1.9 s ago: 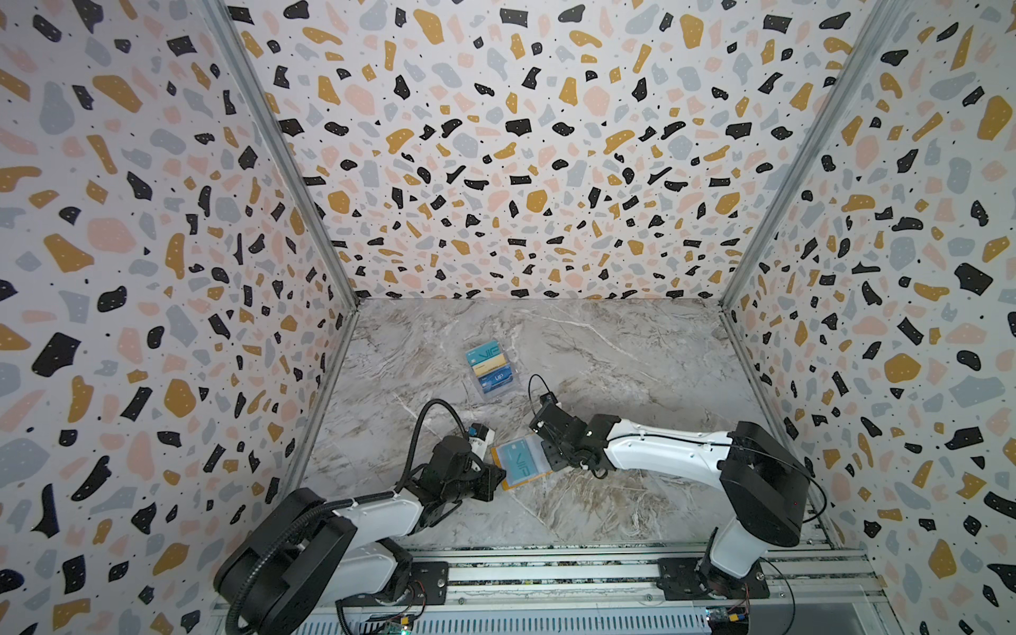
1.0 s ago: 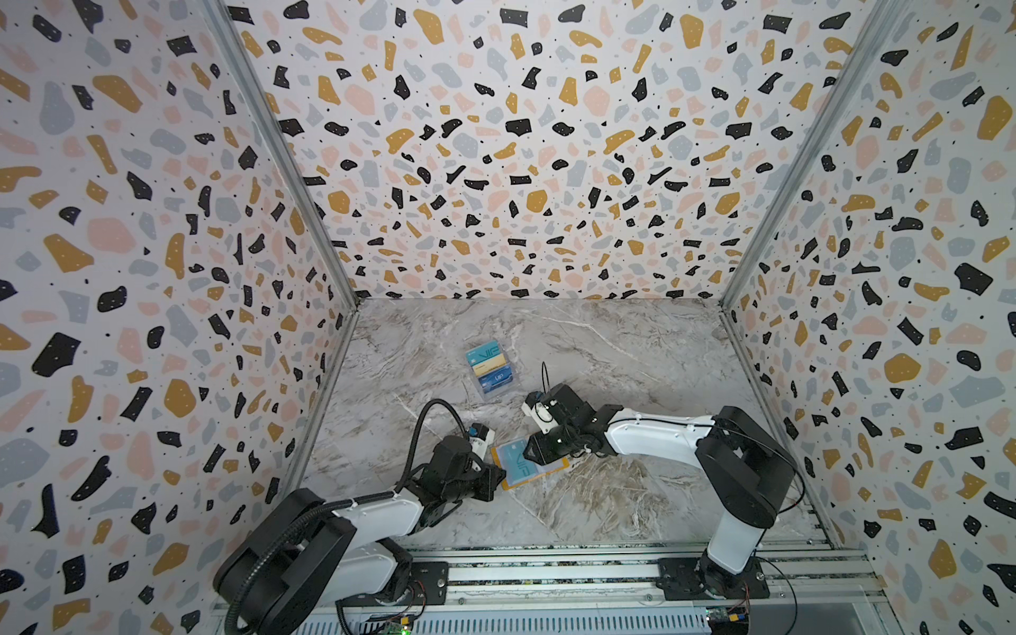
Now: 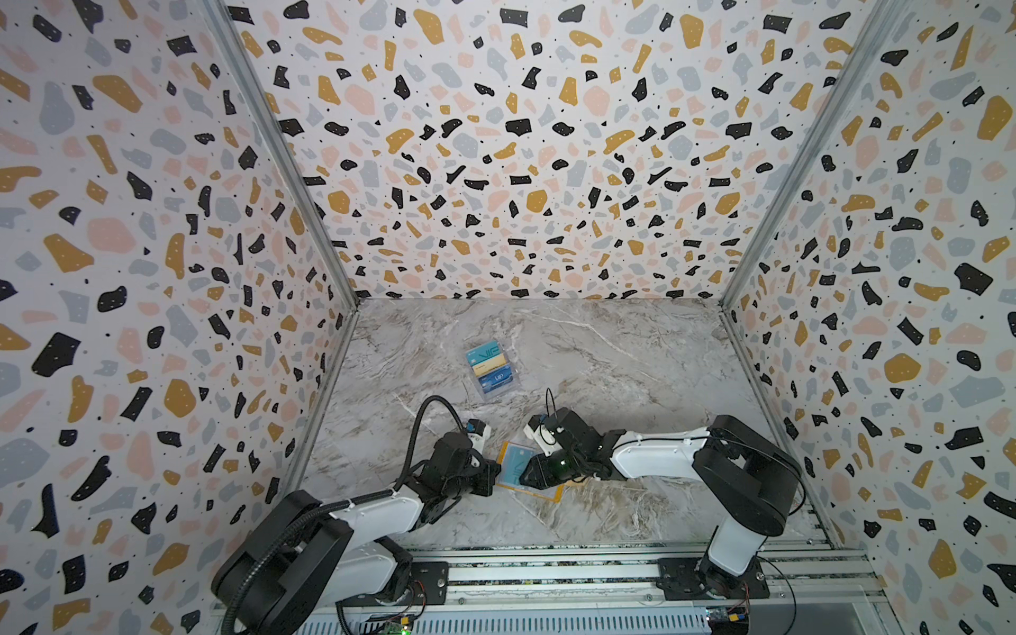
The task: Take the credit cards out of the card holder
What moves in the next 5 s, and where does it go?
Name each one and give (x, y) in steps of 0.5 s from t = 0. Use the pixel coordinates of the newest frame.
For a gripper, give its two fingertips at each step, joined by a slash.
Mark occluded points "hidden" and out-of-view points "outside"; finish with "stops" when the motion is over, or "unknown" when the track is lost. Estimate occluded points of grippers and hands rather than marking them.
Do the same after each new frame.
robot's right gripper: (520, 478)/(528, 476) (529, 464)/(537, 466) (526, 462)/(533, 465) (525, 467)/(531, 469) (522, 465)/(528, 467) (520, 465)/(525, 467) (519, 466)/(524, 468) (517, 468)/(522, 469) (512, 464)/(517, 466) (504, 464)/(510, 466) (504, 464)/(508, 466)

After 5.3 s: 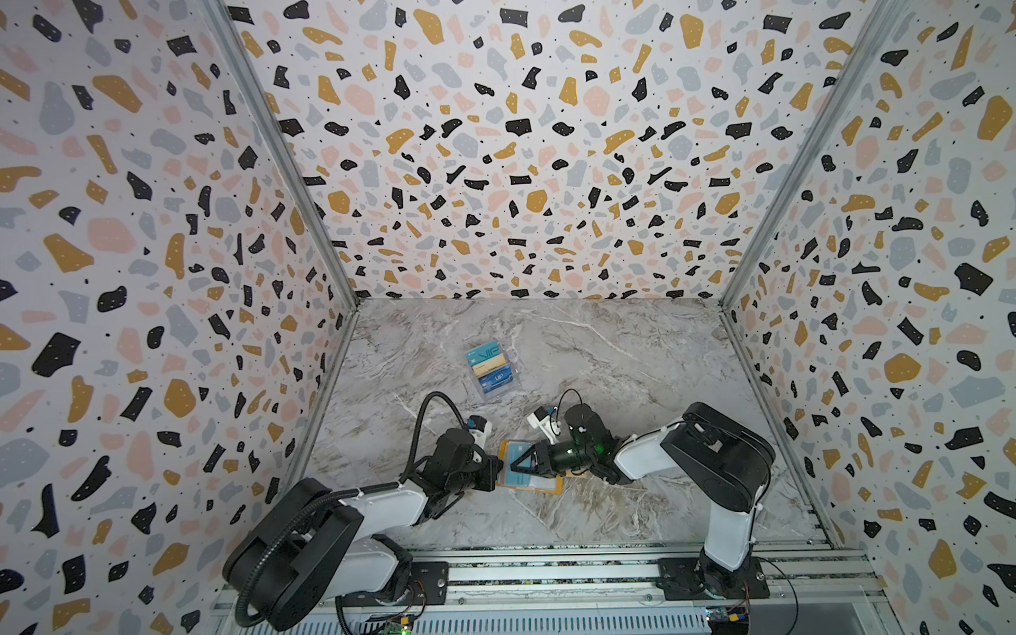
teal VIP card: (521, 464) (527, 464) (533, 462) (539, 459) (545, 445) (550, 440) (548, 445) (546, 450) (545, 453) (540, 443) (530, 422)
robot's left gripper: (502, 465)/(502, 465) (502, 466)/(502, 466) (502, 466)/(502, 466) (501, 466)/(501, 466) (495, 469)/(500, 469) (492, 445)/(510, 446) (522, 435)/(533, 441) (531, 438)/(536, 444) (534, 438)/(536, 440) (533, 432)/(533, 432) (512, 410)/(512, 410)
robot's right gripper: (511, 466)/(515, 467) (519, 466)/(521, 467) (523, 464)/(526, 465) (532, 463)/(533, 463) (539, 446)/(539, 446) (546, 443)/(546, 443) (546, 451)/(546, 450) (546, 457)/(546, 457) (544, 460)/(544, 460) (546, 466)/(546, 456) (550, 453)/(554, 443)

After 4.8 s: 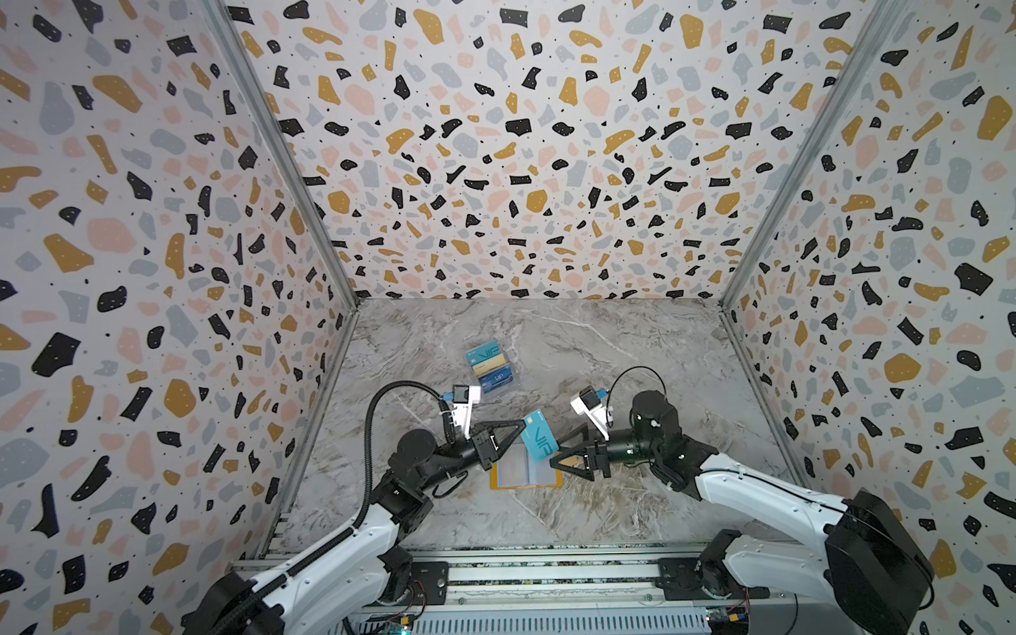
teal VIP card: (537, 435) (522, 408) (514, 405) (513, 403) (513, 403) (513, 403) (522, 415) (534, 430) (540, 444) (536, 449) (531, 456)
robot's left gripper: (523, 423)/(523, 423) (502, 399)/(502, 399) (492, 398)/(492, 398) (489, 396)/(489, 396) (490, 396)/(490, 396) (491, 397)/(491, 397) (499, 400)/(503, 402) (506, 405)/(522, 413) (519, 409)/(531, 424) (523, 440)/(529, 453) (524, 451)/(527, 458)
robot's right gripper: (551, 461)/(553, 447) (549, 435)/(551, 428) (547, 419)/(549, 414) (531, 416)/(531, 413) (525, 418)/(525, 416) (524, 416)/(524, 416) (528, 415)/(528, 414) (552, 428)/(552, 428) (557, 454)/(557, 454) (552, 452)/(552, 452) (541, 461)/(541, 460)

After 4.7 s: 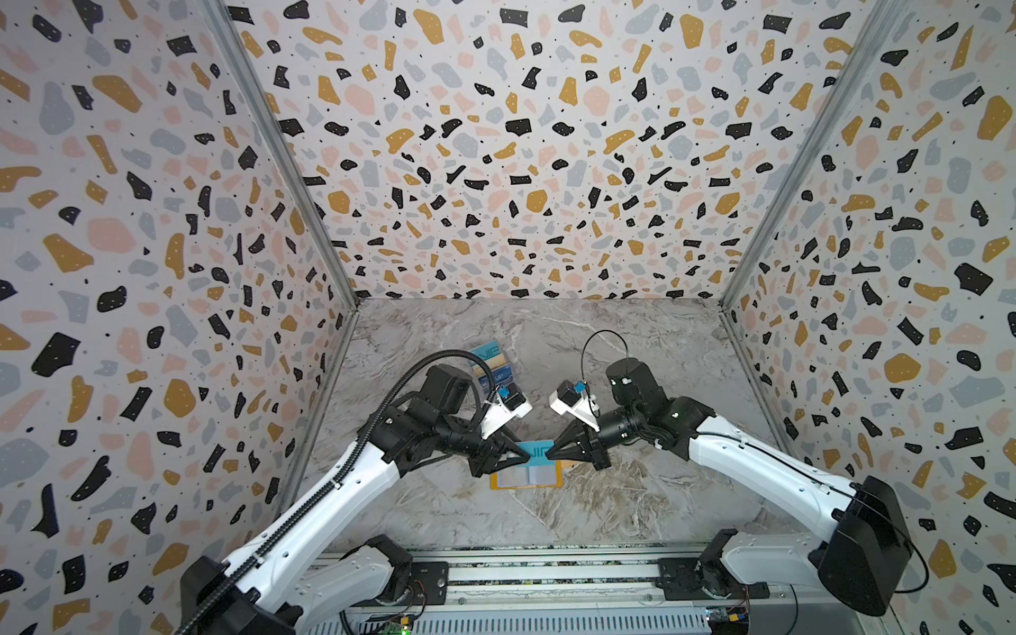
teal VIP card: (533, 452) (530, 459) (526, 465) (525, 467) (524, 464) (514, 425) (502, 376) (492, 350) stops
robot's left gripper: (523, 447)/(528, 458) (525, 452)/(527, 458) (527, 455)/(528, 457) (528, 456)/(529, 458) (529, 459)/(529, 459) (526, 448)/(526, 448) (500, 381)/(500, 381) (484, 355)/(485, 355) stops
robot's right gripper: (546, 456)/(546, 456) (542, 463)/(542, 463) (541, 463)/(541, 463) (541, 463)/(541, 463) (539, 460)/(539, 459) (543, 465)/(546, 441) (560, 445)/(578, 424) (571, 444)/(591, 423) stops

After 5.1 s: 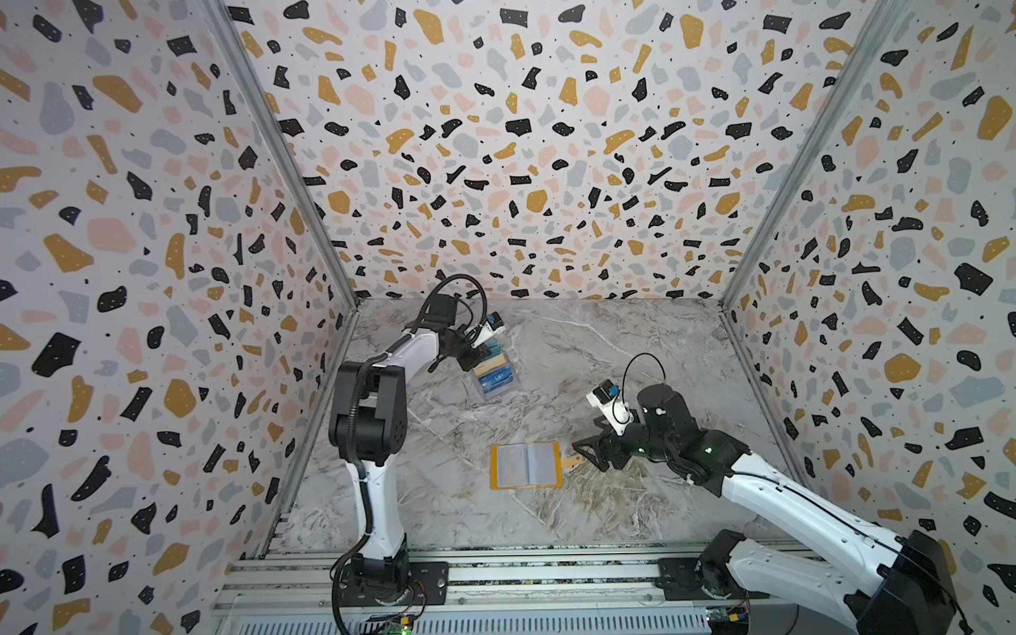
robot's left gripper: (490, 353)/(490, 353) (491, 355)/(491, 355) (491, 354)/(492, 356) (489, 351)/(491, 354) (488, 347)/(491, 351) (483, 338)/(488, 344) (469, 328)/(480, 332) (490, 394)/(502, 395) (484, 441)/(494, 441) (481, 469)/(488, 468) (487, 479)/(493, 478)
robot's right gripper: (573, 446)/(593, 424) (573, 446)/(592, 425) (573, 446)/(592, 425) (573, 445)/(593, 424) (576, 441)/(597, 419) (576, 440)/(597, 419) (576, 440)/(598, 420) (573, 440)/(597, 425) (555, 446)/(579, 432) (532, 453)/(554, 439) (530, 456)/(552, 443)

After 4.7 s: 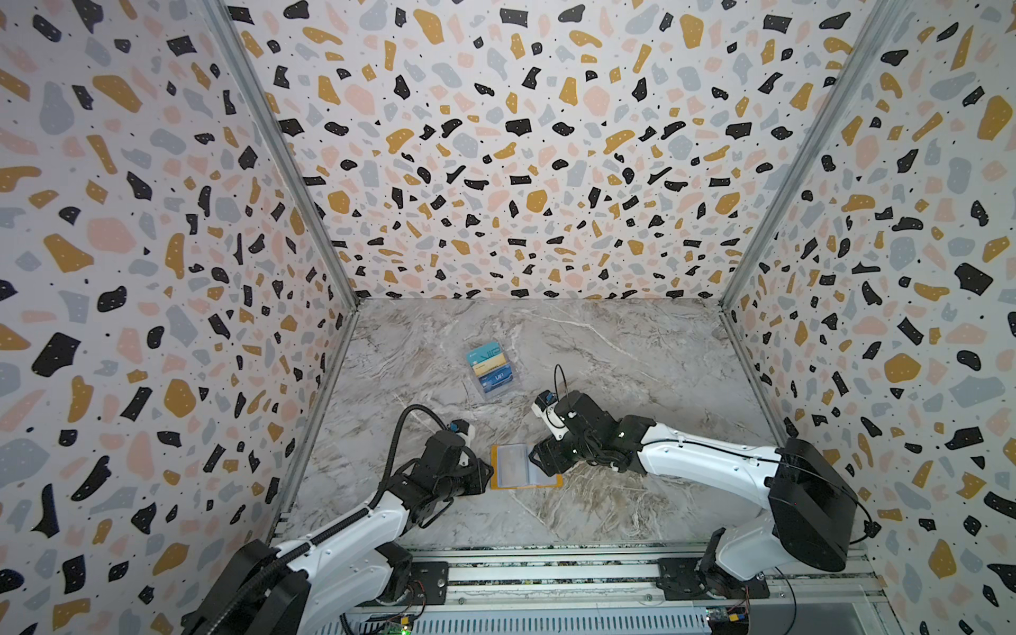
robot's left gripper: (486, 472)/(492, 471) (493, 480)/(497, 480) (497, 480)/(501, 480) (503, 467)/(503, 467) stops
robot's right gripper: (529, 456)/(551, 442) (531, 456)/(554, 444) (530, 459)/(552, 447) (524, 461)/(548, 447) (517, 467)/(541, 453) (511, 470)/(535, 456) (509, 472)/(532, 457) (514, 467)/(536, 454) (519, 464)/(539, 452) (532, 456)/(550, 447) (547, 448)/(564, 441)

